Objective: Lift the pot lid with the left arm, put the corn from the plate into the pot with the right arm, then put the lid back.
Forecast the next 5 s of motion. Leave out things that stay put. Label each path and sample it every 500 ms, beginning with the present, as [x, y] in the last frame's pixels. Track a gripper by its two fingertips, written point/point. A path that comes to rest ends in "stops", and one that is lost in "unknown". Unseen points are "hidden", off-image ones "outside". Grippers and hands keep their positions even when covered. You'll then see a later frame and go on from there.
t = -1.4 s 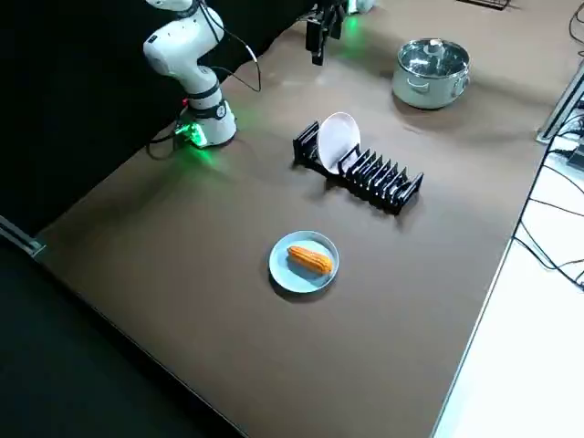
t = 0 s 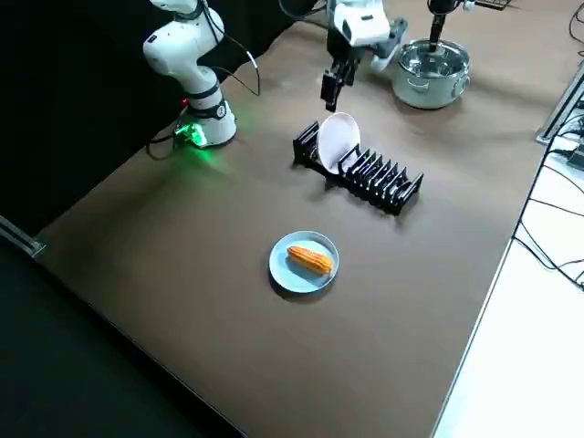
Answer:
orange corn cob: [310, 260] [310, 260] [310, 260] [310, 260] [310, 260] [310, 260] [310, 260] [324, 209] [347, 123] [371, 79] [396, 62]
glass pot lid: [433, 58] [433, 58] [438, 52] [450, 38] [461, 24] [467, 21] [470, 22] [468, 24] [463, 25] stops
left gripper: [330, 110]/[349, 85] [309, 178]/[327, 153] [296, 227]/[314, 202] [293, 247]/[311, 223] [291, 267]/[307, 244] [297, 272]/[311, 252] [307, 270]/[316, 256] [327, 219]/[334, 207] [353, 136]/[359, 123] [377, 91]/[382, 79] [400, 72]/[405, 61]
right gripper: [433, 51]/[435, 43] [433, 52]/[435, 45] [438, 47]/[440, 40] [450, 31]/[453, 25] [463, 16]/[466, 9] [469, 13]/[472, 6] [472, 15]/[475, 8] [470, 16]/[473, 9] [465, 18]/[468, 10] stops

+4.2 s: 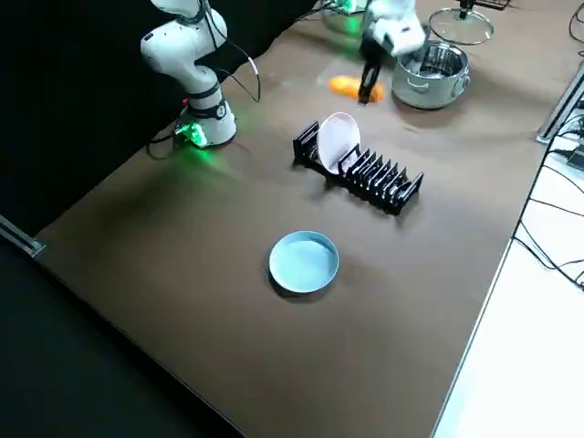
orange corn cob: [357, 89] [381, 72] [406, 55] [426, 45] [427, 59] [429, 71] stops
glass pot lid: [461, 26] [461, 26] [461, 26] [462, 26] [462, 26] [462, 26] [464, 26] [457, 28] [450, 30] [444, 35] [439, 46]
left gripper: [363, 102]/[369, 89] [386, 83]/[391, 72] [409, 64]/[414, 54] [427, 52]/[433, 43] [429, 66]/[435, 57] [431, 77]/[438, 67] [435, 78]/[449, 66] [421, 69]/[435, 53] [407, 60]/[420, 40] [390, 54]/[403, 31] [368, 53]/[382, 30]
right gripper: [463, 18]/[465, 11] [463, 19]/[465, 11] [463, 19]/[465, 12] [463, 19]/[465, 12] [463, 19]/[465, 12] [463, 19]/[466, 12] [464, 18]/[467, 11] [457, 20]/[460, 13] [449, 22]/[452, 15] [443, 27]/[446, 20] [439, 37]/[441, 30]

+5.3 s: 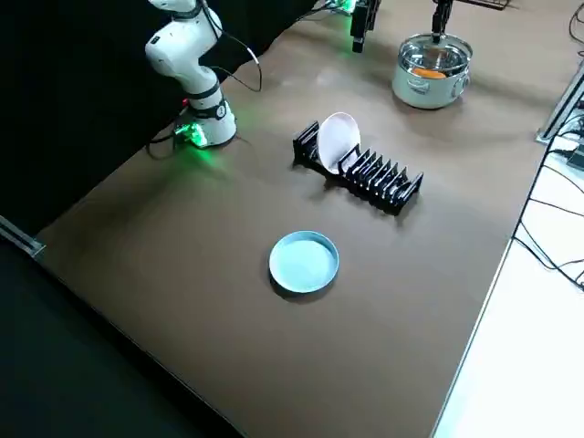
left gripper: [357, 52]/[370, 29] [352, 55]/[366, 32] [347, 57]/[362, 35] [346, 59]/[362, 36] [348, 60]/[364, 37] [350, 61]/[366, 39] [353, 63]/[369, 40] [348, 62]/[364, 39] [340, 60]/[357, 38] stops

